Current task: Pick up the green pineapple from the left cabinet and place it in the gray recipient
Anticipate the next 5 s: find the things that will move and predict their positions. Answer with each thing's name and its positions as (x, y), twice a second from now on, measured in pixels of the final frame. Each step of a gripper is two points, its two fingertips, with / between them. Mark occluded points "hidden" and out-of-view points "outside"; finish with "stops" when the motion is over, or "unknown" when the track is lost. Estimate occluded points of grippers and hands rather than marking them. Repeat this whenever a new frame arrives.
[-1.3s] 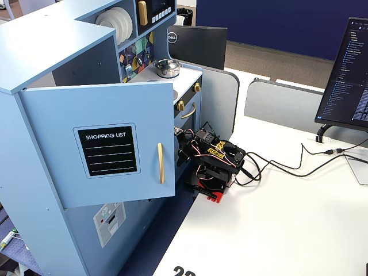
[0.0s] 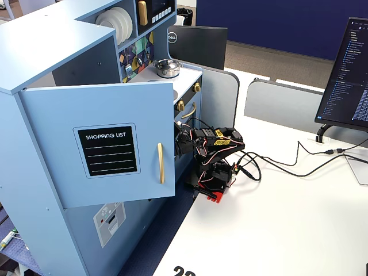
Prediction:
black robot gripper: (158, 164)/(154, 159) (144, 162)/(143, 152) (132, 160)/(133, 148) (124, 158)/(125, 146) (118, 155)/(120, 146) (118, 152)/(119, 147) (125, 145)/(126, 140) (129, 127)/(131, 122) (132, 105)/(134, 101) (133, 91)/(136, 87) (129, 104)/(133, 98)

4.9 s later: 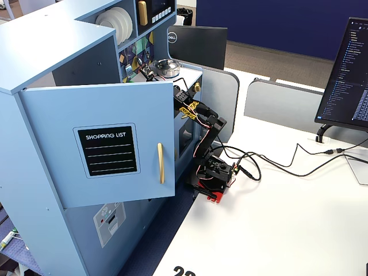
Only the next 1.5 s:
black robot gripper: (129, 104)/(132, 99) (129, 106)/(138, 96) (148, 118)/(153, 110) (159, 149)/(158, 144)

